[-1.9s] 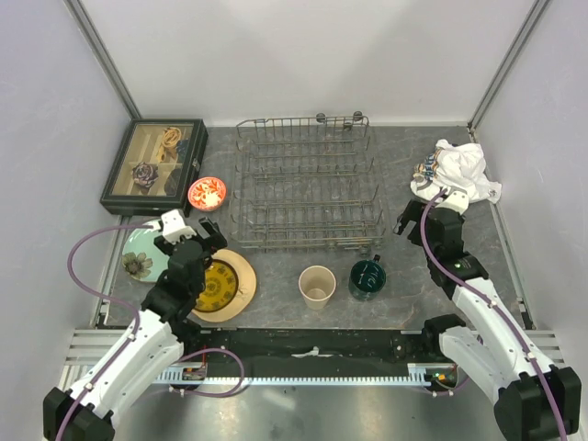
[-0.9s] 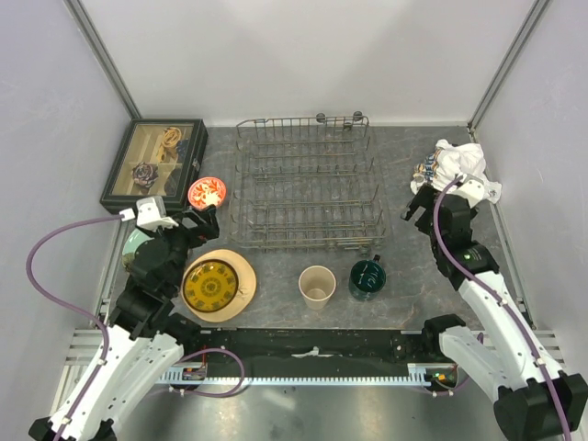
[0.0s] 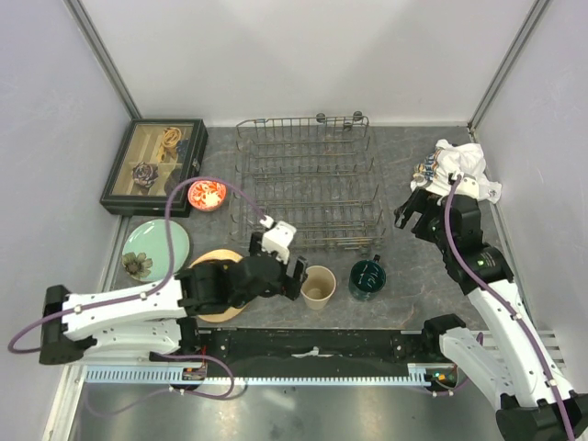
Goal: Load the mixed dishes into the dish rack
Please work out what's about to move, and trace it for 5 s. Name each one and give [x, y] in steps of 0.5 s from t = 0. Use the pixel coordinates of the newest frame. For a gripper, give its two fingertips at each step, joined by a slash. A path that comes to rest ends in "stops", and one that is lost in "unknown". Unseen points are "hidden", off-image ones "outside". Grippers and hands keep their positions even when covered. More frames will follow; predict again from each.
beige cup: [317, 287] [317, 287] [317, 287] [317, 287] [317, 287] [316, 276] [314, 242] [315, 210] [324, 207] [332, 196] [346, 198]
robot's left gripper: [278, 258]/[306, 274] [285, 263]/[313, 280] [292, 269]/[311, 280] [299, 272]/[312, 281] [308, 277]/[308, 277] [301, 261]/[301, 261] [292, 242]/[292, 242] [294, 200]/[294, 200] [304, 199]/[304, 199] [312, 189]/[312, 189] [327, 192]/[327, 192]
robot's right gripper: [397, 211]/[426, 221] [397, 213]/[427, 224] [399, 217]/[428, 227] [400, 218]/[430, 228] [400, 221]/[430, 231] [399, 223]/[428, 234] [381, 215]/[405, 225] [366, 202]/[378, 214] [371, 193]/[366, 206] stops

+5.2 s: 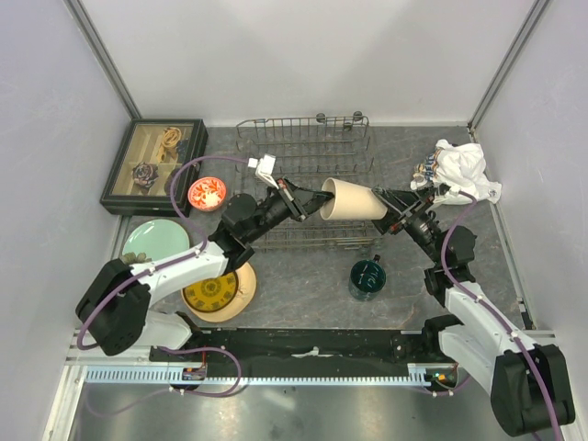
beige cup: [352, 200] [355, 195] [354, 195] [353, 196] [355, 184] [358, 124] [340, 138] [345, 137] [350, 142] [350, 140] [346, 138]
robot's left gripper: [332, 193]/[332, 193] [335, 188]/[335, 188] [335, 188]/[335, 188] [329, 195]/[336, 194] [301, 200]/[313, 199] [267, 209]/[290, 207] [258, 217]/[284, 217] [235, 212]/[265, 211] [225, 213]/[256, 212] [224, 215]/[256, 214] [235, 211]/[267, 211]
robot's right gripper: [373, 190]/[363, 203] [374, 191]/[362, 206] [373, 192]/[362, 204] [371, 193]/[361, 205] [375, 188]/[365, 201] [371, 115]/[383, 125] [338, 124]/[362, 125] stops

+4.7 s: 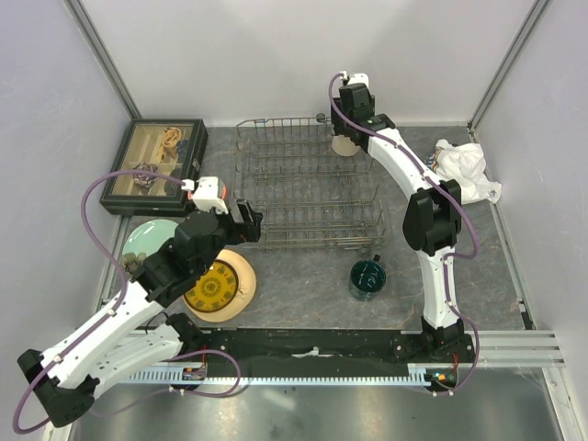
beige cup: [346, 139] [345, 138] [346, 142] [349, 141] [349, 141] [349, 140] [354, 130] [349, 163] [324, 192] [298, 208] [278, 217]
robot's left gripper: [228, 213]/[260, 213] [237, 212]/[269, 213] [240, 214]/[272, 216] [242, 215]/[273, 218] [242, 217]/[273, 219] [243, 219]/[273, 221] [246, 225]/[276, 228] [249, 228]/[278, 231] [240, 219]/[271, 219] [195, 220]/[229, 211] [171, 231]/[205, 217]
robot's right gripper: [341, 126]/[363, 125] [339, 124]/[361, 123] [340, 133]/[361, 131] [344, 130]/[365, 128] [343, 129]/[363, 127] [345, 130]/[366, 128] [353, 119]/[376, 119] [349, 153]/[372, 152] [325, 179]/[348, 174] [292, 201]/[313, 190] [265, 214]/[284, 200]

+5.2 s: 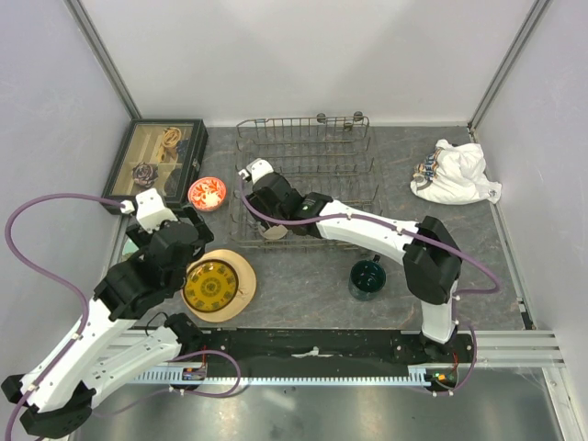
robot's left gripper: [166, 232]/[200, 217] [164, 234]/[198, 219] [162, 236]/[196, 221] [161, 237]/[194, 222] [169, 236]/[203, 222] [162, 234]/[189, 212] [168, 219]/[191, 208] [171, 221]/[192, 214] [170, 234]/[190, 228] stops
robot's right gripper: [262, 216]/[280, 202] [256, 217]/[274, 203] [256, 220]/[274, 206] [254, 215]/[278, 197] [255, 187]/[284, 169] [303, 190]/[337, 175] [318, 209]/[351, 196] [324, 215]/[357, 203] [329, 219]/[362, 208] stops

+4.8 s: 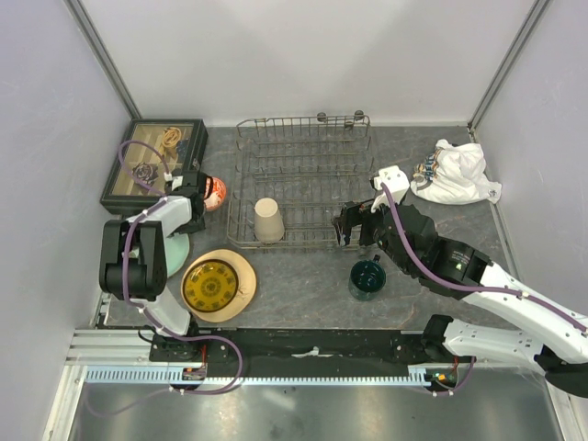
mint green flower plate: [155, 251] [155, 251] [154, 250] [153, 249] [158, 245] [166, 240] [175, 236] [181, 234] [186, 233] [189, 233] [191, 232]
robot's left gripper: [169, 236]/[189, 231] [170, 236]/[185, 234] [174, 237]/[181, 236] [178, 236]/[178, 236] [182, 226]/[183, 226] [189, 215]/[189, 215] [192, 212]/[192, 212] [194, 207]/[194, 207] stops
robot's right gripper: [333, 218]/[366, 207] [330, 218]/[363, 208] [329, 216]/[362, 206] [328, 215]/[361, 205] [327, 215]/[360, 206] [326, 213]/[359, 206] [279, 223]/[307, 214] [223, 262]/[250, 249] [187, 258]/[214, 244] [191, 243]/[217, 231] [182, 237]/[205, 228]

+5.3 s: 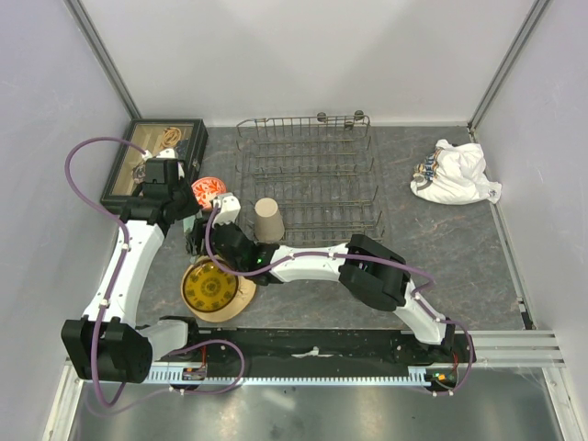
mint green flower plate: [192, 232] [193, 232] [194, 232] [194, 230] [195, 227] [198, 221] [198, 208] [240, 157] [280, 111] hidden [270, 142]
robot's left gripper: [195, 206]/[195, 206] [196, 204]/[196, 204] [196, 203]/[196, 203] [194, 202]/[199, 199] [176, 198]/[204, 185] [154, 191]/[185, 176] [147, 196]/[179, 180] [135, 205]/[168, 187] [144, 211]/[176, 195] [148, 211]/[180, 195] [157, 210]/[188, 196]
robot's right gripper: [189, 234]/[209, 229] [192, 236]/[211, 232] [191, 238]/[202, 234] [197, 235]/[205, 233] [206, 236]/[212, 234] [212, 233]/[216, 232] [212, 222]/[216, 221] [259, 166]/[263, 165] [303, 122]/[308, 120] [293, 142]/[296, 139] [286, 137]/[287, 134]

